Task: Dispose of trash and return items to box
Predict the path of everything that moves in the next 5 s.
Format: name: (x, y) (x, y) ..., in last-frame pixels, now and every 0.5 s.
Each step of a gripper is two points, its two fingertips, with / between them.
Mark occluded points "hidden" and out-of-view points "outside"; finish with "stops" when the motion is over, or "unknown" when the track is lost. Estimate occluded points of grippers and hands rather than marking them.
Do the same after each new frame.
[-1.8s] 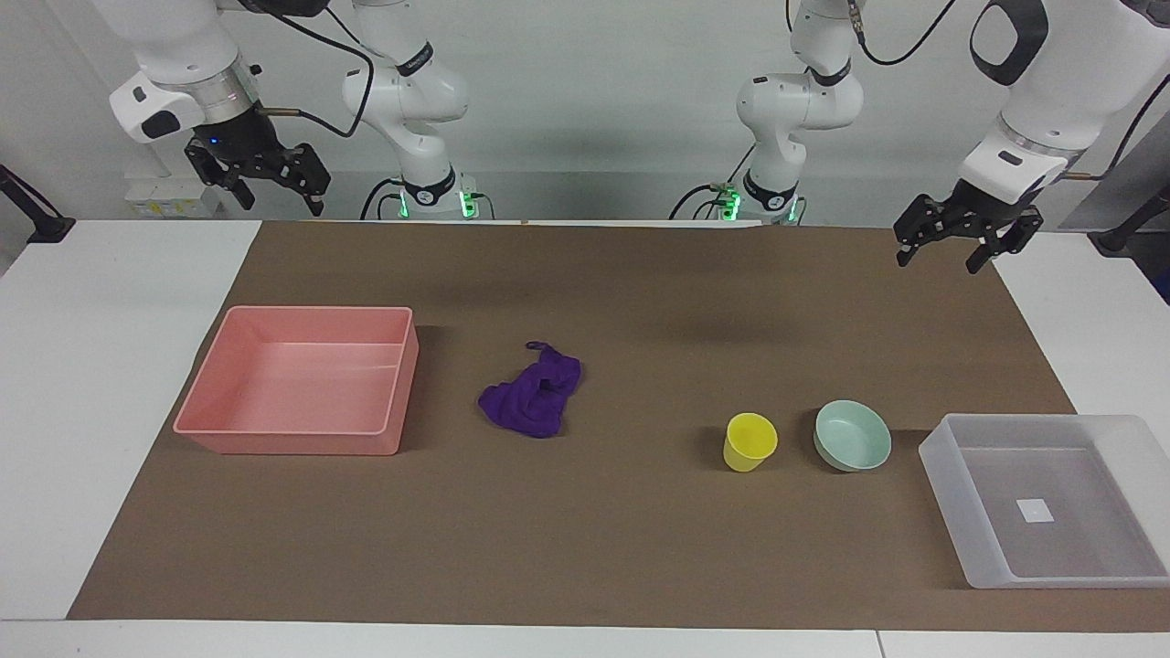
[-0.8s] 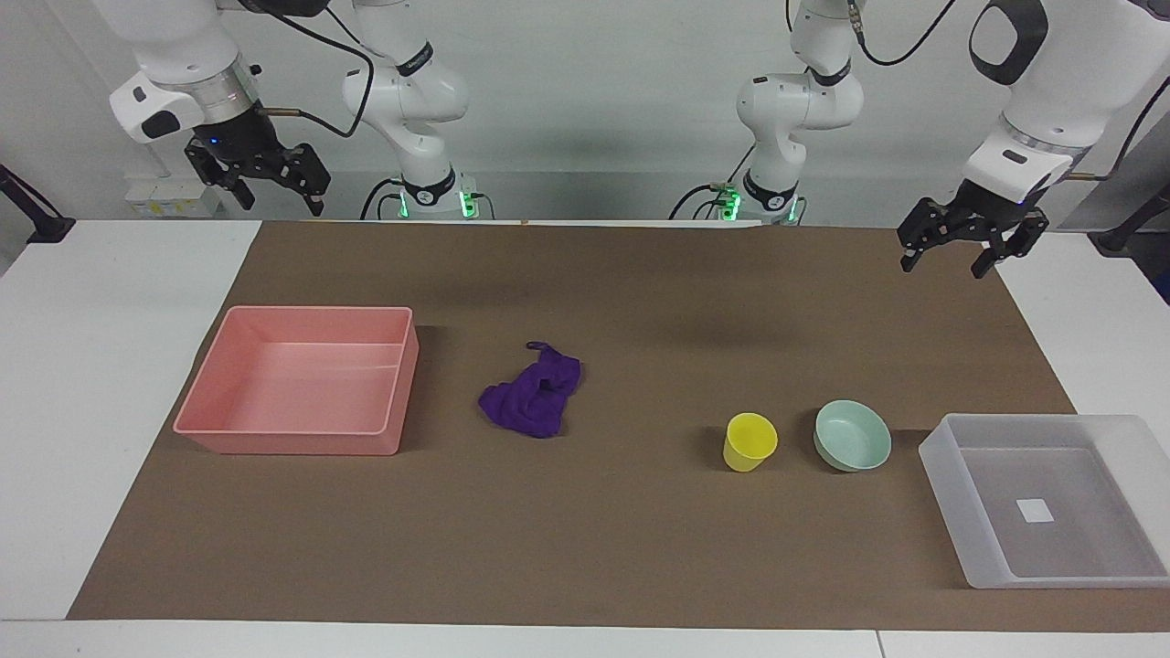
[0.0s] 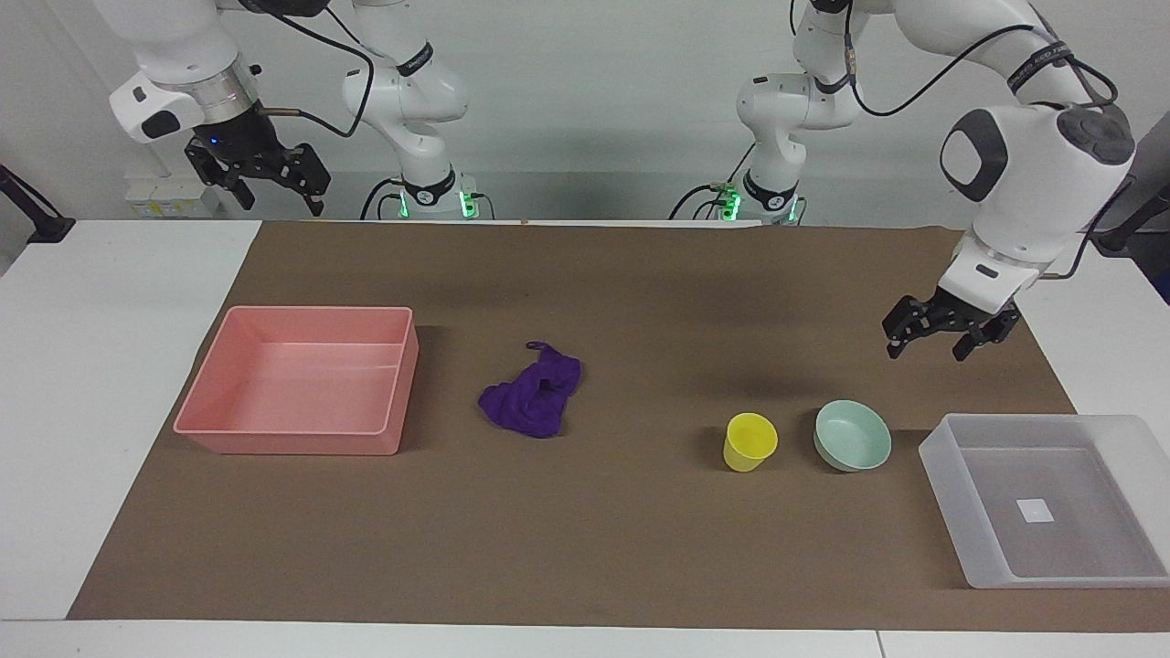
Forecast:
purple cloth: (530, 393) (530, 393) (530, 393) (530, 393) (530, 393) (530, 393) (530, 393) (531, 392) (532, 391) (512, 369) (432, 331)
pale green bowl: (852, 435) (852, 435) (852, 435) (852, 435) (849, 429) (918, 425) (1002, 457) (1066, 491) (1034, 496) stops
robot's left gripper: (897, 353)/(957, 355) (880, 402)/(937, 403) (861, 433)/(915, 433) (864, 440)/(899, 438) (881, 433)/(883, 433) (953, 420)/(955, 420) (1059, 455)/(1061, 455) (1100, 480)/(1102, 479) (1066, 486)/(1068, 486) (1046, 482)/(1080, 476) (991, 457)/(1052, 456)
robot's right gripper: (252, 205)/(316, 210) (255, 205)/(320, 210) (254, 223)/(318, 229) (320, 263)/(382, 266) (441, 343)/(499, 343) (491, 396)/(545, 393) (503, 397)/(553, 392) (510, 393)/(540, 390) (520, 380)/(522, 380) (505, 351)/(507, 351) (417, 297)/(420, 297)

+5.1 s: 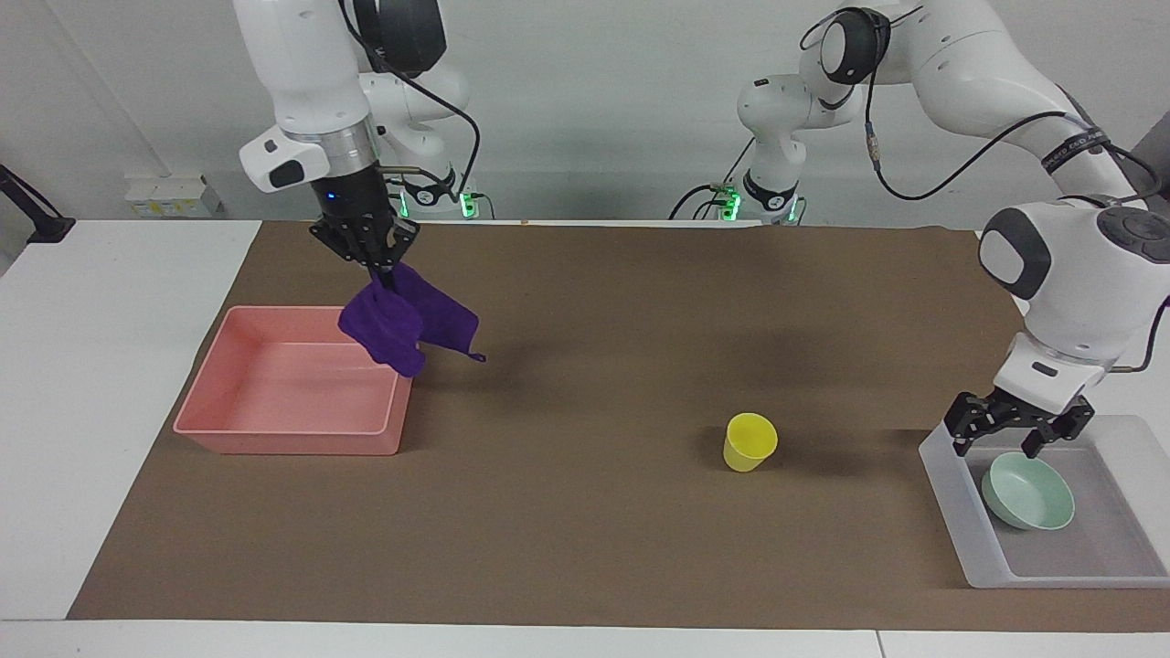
purple cloth: (406, 320) (297, 329) (304, 364) (321, 379) (329, 386) stops
yellow cup: (750, 442) (750, 442) (750, 442) (761, 442) (839, 440) (980, 448) (1042, 469) (1045, 484) (1043, 492) stops
robot's left gripper: (965, 451)/(1028, 452) (825, 446)/(881, 452) (757, 446)/(805, 450) (768, 453)/(771, 453) (850, 442)/(853, 442) (1006, 448)/(1008, 448) (1071, 469)/(1073, 469) (1063, 482)/(1065, 481) (1048, 483)/(1078, 478) (998, 441)/(1066, 443) (898, 343)/(967, 354)
robot's right gripper: (382, 283)/(384, 283) (260, 295)/(263, 295) (277, 341)/(279, 341) (324, 378)/(327, 378) (301, 374)/(335, 375) (296, 331)/(351, 337) (282, 273)/(341, 282) (261, 217)/(324, 226) stops

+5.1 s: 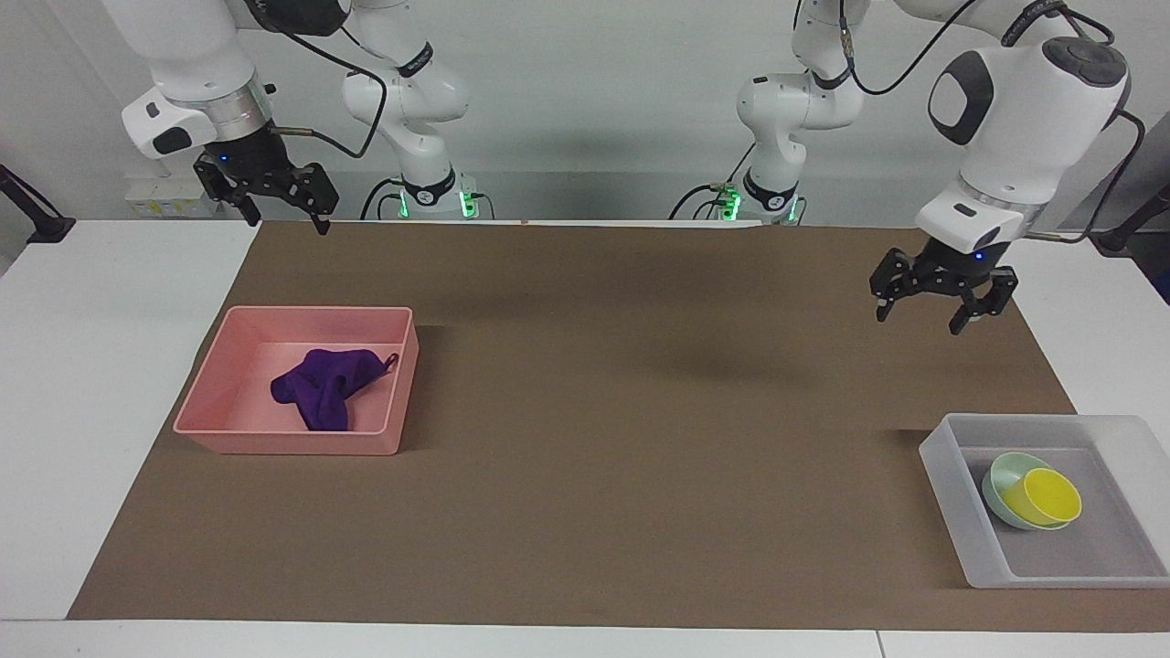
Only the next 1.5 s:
robot's left gripper: (886, 319)/(954, 330) (880, 277)/(948, 287) (897, 261)/(966, 271) (900, 261)/(968, 268)

